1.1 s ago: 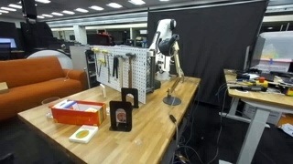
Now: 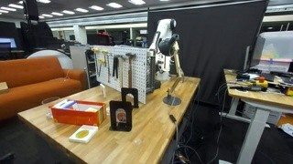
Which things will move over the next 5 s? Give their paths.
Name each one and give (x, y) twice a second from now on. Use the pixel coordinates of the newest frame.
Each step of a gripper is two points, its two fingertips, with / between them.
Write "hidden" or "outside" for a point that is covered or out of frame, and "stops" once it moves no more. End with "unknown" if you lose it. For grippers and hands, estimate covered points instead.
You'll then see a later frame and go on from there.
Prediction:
black robot gripper: (30, 24)/(35, 24) (41, 39)/(46, 38) (53, 54)/(58, 53) (64, 69)/(68, 67) (70, 79)/(75, 76) (74, 84)/(80, 81) (85, 97)/(91, 92) (85, 103)/(91, 98) (82, 106)/(87, 103) (84, 107)/(85, 106) (84, 107)/(85, 106)

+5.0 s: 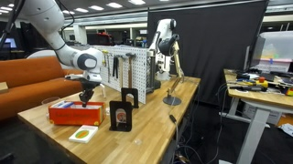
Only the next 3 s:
red cardboard box of books: (76, 113) (85, 106) (87, 101) (89, 97) (87, 98) (86, 103) (85, 103)
black robot gripper: (84, 107)/(85, 106) (91, 99)/(92, 98) (92, 95)/(93, 93) (93, 91)/(95, 89) (92, 92)/(94, 91) (90, 96)/(94, 94) (88, 95)/(94, 93)

